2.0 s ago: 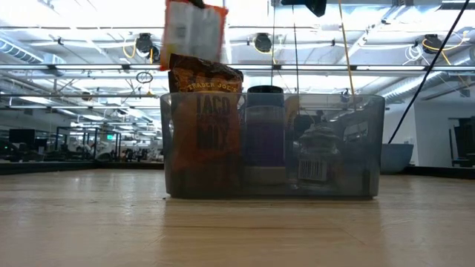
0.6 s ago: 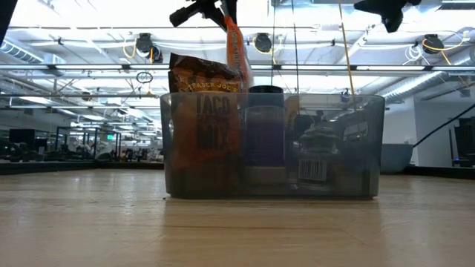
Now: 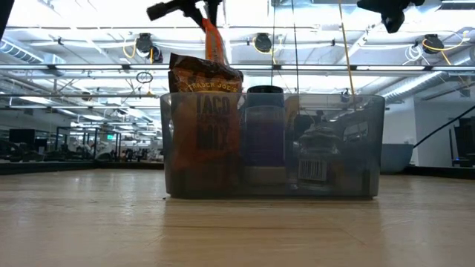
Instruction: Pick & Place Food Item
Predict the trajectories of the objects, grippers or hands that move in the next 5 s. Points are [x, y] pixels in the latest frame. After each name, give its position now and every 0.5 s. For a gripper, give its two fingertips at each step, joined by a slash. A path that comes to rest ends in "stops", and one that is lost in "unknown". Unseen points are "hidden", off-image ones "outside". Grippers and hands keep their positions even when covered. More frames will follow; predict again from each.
orange and white food packet: [216, 62] [204, 67] hidden hidden hidden hidden hidden hidden hidden hidden hidden
robot's left gripper: [218, 45]/[218, 45] [201, 48]/[201, 48] [200, 56]/[200, 56] [205, 81]/[205, 81] [205, 94]/[205, 94] [214, 118]/[214, 118] [221, 117]/[229, 114] [222, 88]/[241, 75] [209, 6]/outside outside [122, 7]/[121, 6]
robot's right gripper: outside/[355, 5] outside/[354, 6] outside/[354, 6] outside/[354, 6] outside/[354, 6] outside/[354, 7] outside/[354, 8] outside/[354, 9] outside outside [370, 9]/[370, 9]

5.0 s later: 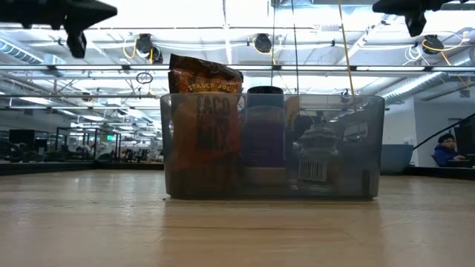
robot's left gripper: [120, 10]/[120, 9] [119, 50]/[119, 49] [122, 70]/[122, 69] stops
robot's right gripper: [370, 10]/[370, 10] [376, 4]/[376, 4] [375, 26]/[375, 26] [359, 54]/[359, 54] [358, 89]/[358, 89] [360, 107]/[360, 107] [356, 102]/[356, 102] stops

